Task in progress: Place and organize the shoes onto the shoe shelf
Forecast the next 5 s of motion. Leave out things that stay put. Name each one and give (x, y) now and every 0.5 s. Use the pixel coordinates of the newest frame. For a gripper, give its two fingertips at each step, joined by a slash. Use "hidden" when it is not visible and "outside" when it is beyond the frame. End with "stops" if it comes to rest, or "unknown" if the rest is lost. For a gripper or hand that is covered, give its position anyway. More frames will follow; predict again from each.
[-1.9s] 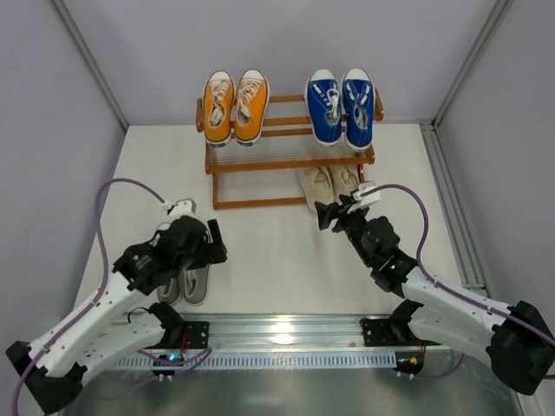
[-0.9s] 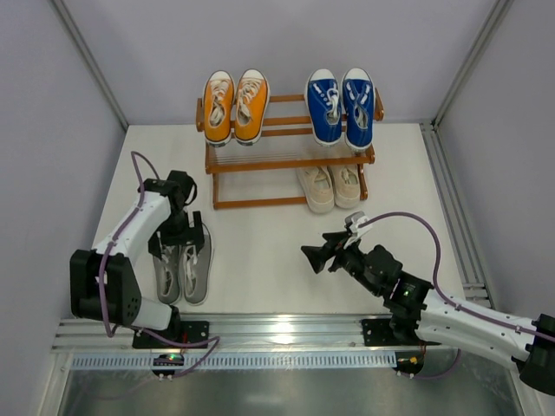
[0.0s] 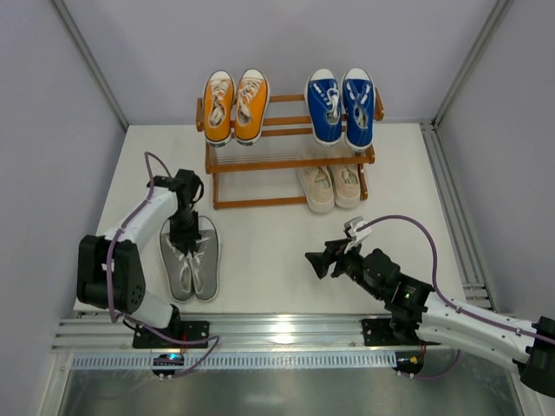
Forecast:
grey sneaker (left foot): (177, 260) (210, 264) (243, 246) (252, 224) (254, 213) stops
grey sneaker (right foot): (206, 259) (239, 261) (271, 246) (279, 225) (281, 216) stops
orange sneaker (left foot): (219, 108) (219, 108) (219, 108) (223, 98) stops
robot's left gripper: (191, 256)/(191, 256) (224, 260)/(225, 260) (258, 240)/(259, 240) (272, 213)/(273, 213) (266, 208)/(267, 208) (262, 209)/(267, 209) (250, 219)/(277, 219) (246, 243)/(275, 244) (251, 237)/(280, 237) (257, 229)/(278, 230) (259, 228)/(274, 229)
robot's right gripper: (307, 253)/(325, 243) (316, 243)/(336, 235) (333, 236)/(355, 230) (336, 236)/(360, 231) (338, 235)/(362, 230) (338, 236)/(361, 231) stops

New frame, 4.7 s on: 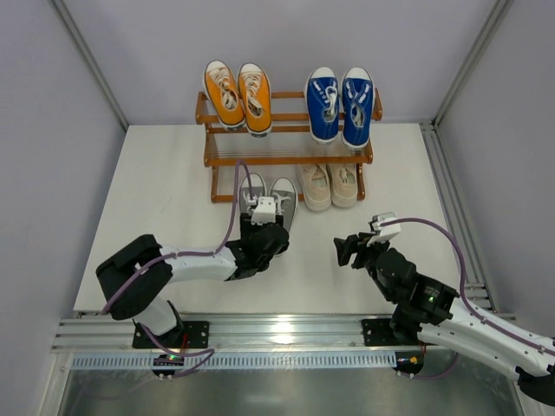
grey sneaker (left foot): (252, 212) (255, 211) (239, 217) (226, 201) (229, 193) (236, 179) (233, 174) (233, 170) stops
grey sneaker (right foot): (281, 217) (281, 217) (266, 224) (253, 204) (257, 195) (263, 180) (259, 174) (259, 170) stops
robot's left gripper: (253, 226)/(274, 228) (267, 228)/(268, 228) (248, 226)/(249, 226) (234, 206)/(235, 206) (243, 201)/(243, 201) (246, 184)/(246, 184) (241, 180)/(241, 180) (242, 175)/(242, 175) (246, 172)/(246, 172) (246, 171)/(246, 171) (228, 174)/(255, 167)

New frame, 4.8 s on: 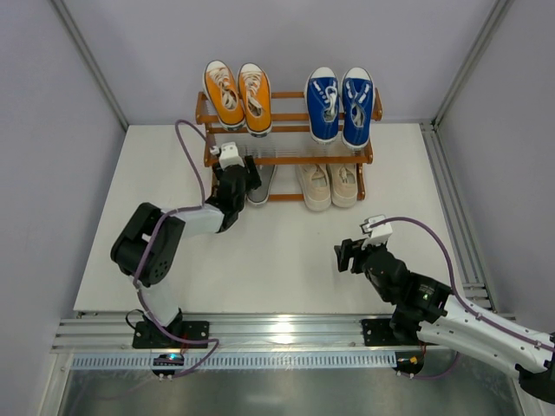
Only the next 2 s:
robot's left gripper: (233, 172)/(254, 168) (223, 184)/(251, 175) (193, 209)/(224, 203) (186, 219)/(216, 215) (187, 215)/(218, 214)
robot's right gripper: (336, 247)/(359, 241) (335, 244)/(364, 237) (336, 225)/(367, 218) (351, 212)/(382, 206) (354, 214)/(385, 208)

